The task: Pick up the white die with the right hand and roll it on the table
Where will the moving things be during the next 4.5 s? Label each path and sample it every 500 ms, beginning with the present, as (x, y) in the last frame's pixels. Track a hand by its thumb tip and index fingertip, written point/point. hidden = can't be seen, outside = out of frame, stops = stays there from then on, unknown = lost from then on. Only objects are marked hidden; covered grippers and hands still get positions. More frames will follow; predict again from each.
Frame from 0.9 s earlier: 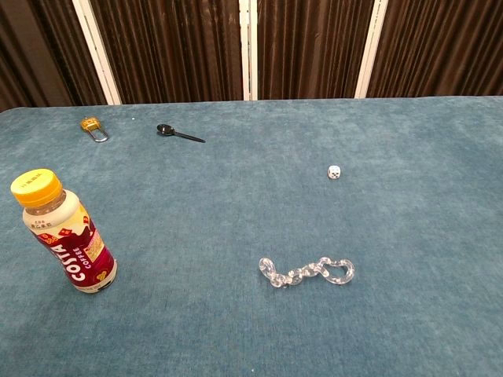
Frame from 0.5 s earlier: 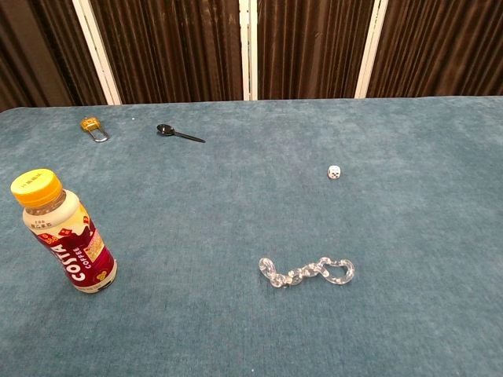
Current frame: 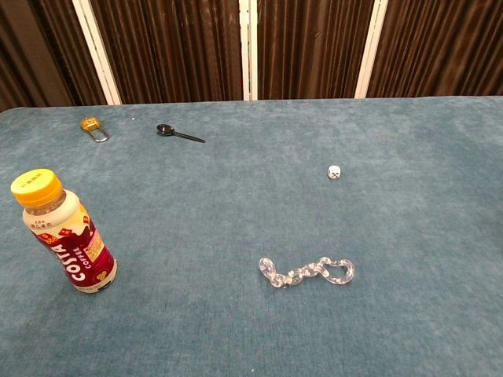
white die: (334, 172) (334, 172) (334, 172) (334, 172) (333, 172) (330, 171) (322, 150) (328, 160) (321, 184) (314, 193)
robot hand with orange fingertips: outside (402, 157)/(388, 130) (357, 167)/(349, 146) (338, 174)/(332, 156) (333, 176)/(330, 163) (328, 174)/(326, 166) (320, 153)/(318, 145) (339, 123)/(329, 108) (387, 124)/(371, 99) outside

